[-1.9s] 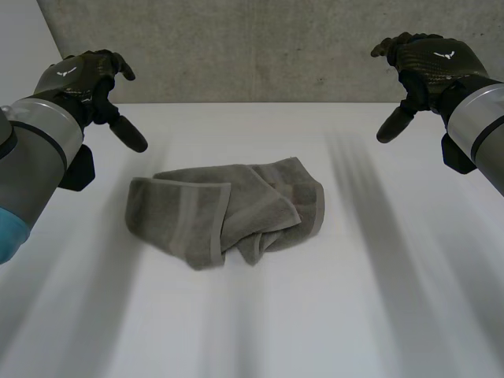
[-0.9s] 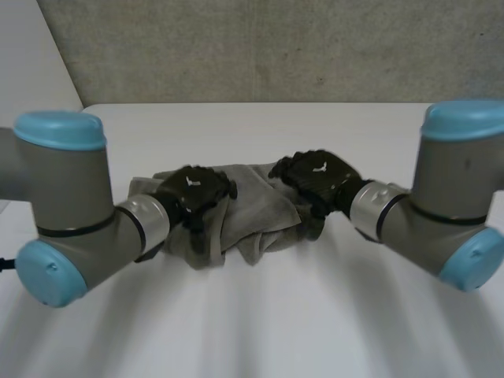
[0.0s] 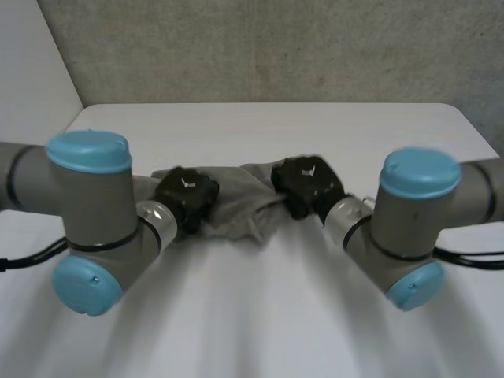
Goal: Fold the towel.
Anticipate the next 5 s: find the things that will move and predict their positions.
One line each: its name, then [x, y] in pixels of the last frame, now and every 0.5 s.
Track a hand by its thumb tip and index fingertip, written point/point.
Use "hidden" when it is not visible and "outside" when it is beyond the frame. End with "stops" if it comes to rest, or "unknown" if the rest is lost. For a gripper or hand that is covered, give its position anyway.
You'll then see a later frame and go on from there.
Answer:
gray towel: [225, 200] [269, 178] [285, 257] [270, 258] [270, 258] [270, 258] [271, 255] [279, 118] [296, 82] [298, 235] [297, 233]
left gloved robot hand: [193, 228]/[212, 206] [165, 140]/[180, 113] [161, 198]/[170, 187] [109, 239]/[108, 194] [178, 236]/[183, 177] [240, 227]/[246, 169] [253, 211]/[259, 183] outside [174, 47]/[187, 38] [200, 198]/[209, 181] [198, 199]/[207, 182]
right gloved robot hand: [297, 214]/[276, 187] [358, 143]/[322, 108] [371, 246]/[321, 196] [378, 263]/[327, 209] [358, 277]/[339, 209] [331, 282]/[329, 213] [313, 268]/[314, 220] outside [350, 67]/[329, 47] [315, 264]/[289, 211] [305, 282]/[296, 220]

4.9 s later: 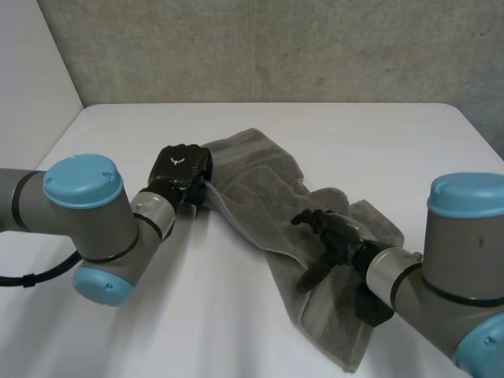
gray towel: [298, 235] [295, 229] [295, 224] [301, 239] [300, 240] [298, 240] [297, 238] [298, 234] [297, 229] [299, 210] [297, 228]
left gloved robot hand: [199, 198]/[209, 181] [191, 203]/[200, 186] [181, 207]/[188, 187] [173, 204]/[182, 184] [169, 207]/[177, 189] [157, 212]/[165, 191] [160, 218]/[168, 188] [188, 228]/[192, 177] [179, 204]/[191, 182] [167, 161]/[176, 141] [169, 189]/[178, 168]
right gloved robot hand: [301, 287]/[294, 222] [319, 259]/[304, 213] [339, 243]/[318, 213] [344, 270]/[324, 249] [335, 287]/[310, 259] [339, 290]/[319, 259] [343, 287]/[326, 252] [348, 276]/[332, 238] [353, 256]/[334, 222] [362, 215]/[337, 180] [353, 229]/[328, 197]

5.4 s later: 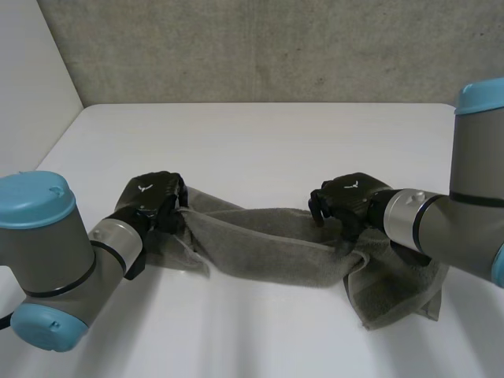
gray towel: [295, 251] [287, 241] [278, 230] [270, 210] [260, 176] [263, 184] [264, 189] [268, 182] [271, 177] [268, 186] [267, 181]
left gloved robot hand: [174, 226]/[184, 205] [163, 199]/[175, 176] [152, 171]/[166, 147] [153, 163]/[167, 138] [173, 181]/[184, 160] [168, 206]/[180, 185] [160, 210]/[170, 189] [155, 205]/[163, 185] [151, 200]/[158, 182] [148, 201]/[155, 183] [138, 198]/[143, 181]
right gloved robot hand: [342, 252]/[318, 223] [350, 233]/[320, 205] [358, 213]/[322, 187] [358, 200]/[321, 173] [347, 197]/[315, 167] [358, 226]/[335, 200] [368, 246]/[348, 221] [388, 228]/[373, 203] [404, 213]/[392, 190] [397, 241]/[382, 220] [404, 231]/[392, 211]

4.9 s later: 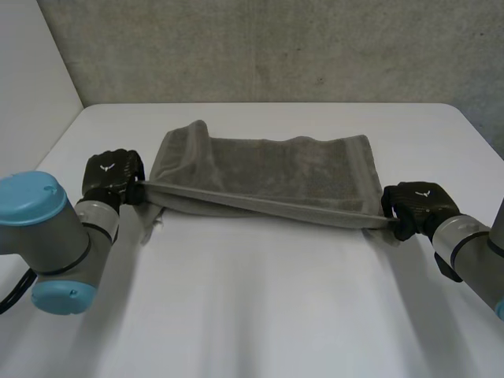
gray towel: [265, 181] [274, 178] [282, 175] [276, 172] [265, 141] [267, 60] [262, 173] [260, 176] [260, 171] [260, 172] [264, 181]
left gloved robot hand: [136, 197]/[142, 180] [144, 203]/[149, 186] [152, 209]/[156, 193] [134, 166]/[139, 148] [106, 104]/[113, 85] outside [148, 198]/[156, 182] [137, 203]/[143, 186] [125, 198]/[129, 180] [115, 189]/[120, 170] [108, 174]/[116, 153]
right gloved robot hand: [400, 235]/[387, 215] [421, 214]/[409, 193] [443, 192]/[430, 172] [450, 157]/[431, 136] [449, 121]/[421, 99] outside [390, 208]/[368, 177] [396, 213]/[379, 185] [401, 216]/[388, 193] [417, 206]/[404, 185] [449, 175]/[431, 154]

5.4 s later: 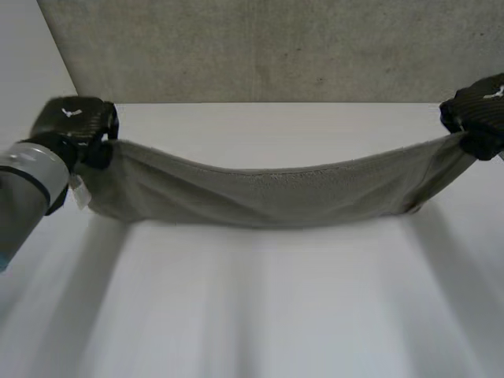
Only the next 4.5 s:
gray towel: [266, 187] [264, 178] [261, 168] [267, 174] [273, 194] [274, 206] stops
left gloved robot hand: [102, 161]/[113, 139] [115, 167]/[125, 147] [129, 173]/[136, 155] [118, 154]/[129, 134] [127, 161]/[138, 144] [142, 176]/[152, 155] [132, 180]/[145, 130] [128, 206]/[144, 190] [124, 215]/[137, 202] [134, 223]/[138, 189]
right gloved robot hand: [475, 150]/[452, 128] [442, 161]/[423, 140] [409, 173]/[395, 152] [445, 145]/[431, 126] [445, 150]/[431, 132] [416, 170]/[402, 143] [424, 184]/[405, 124] [427, 248]/[399, 203] [430, 240]/[408, 205] [432, 236]/[411, 206]

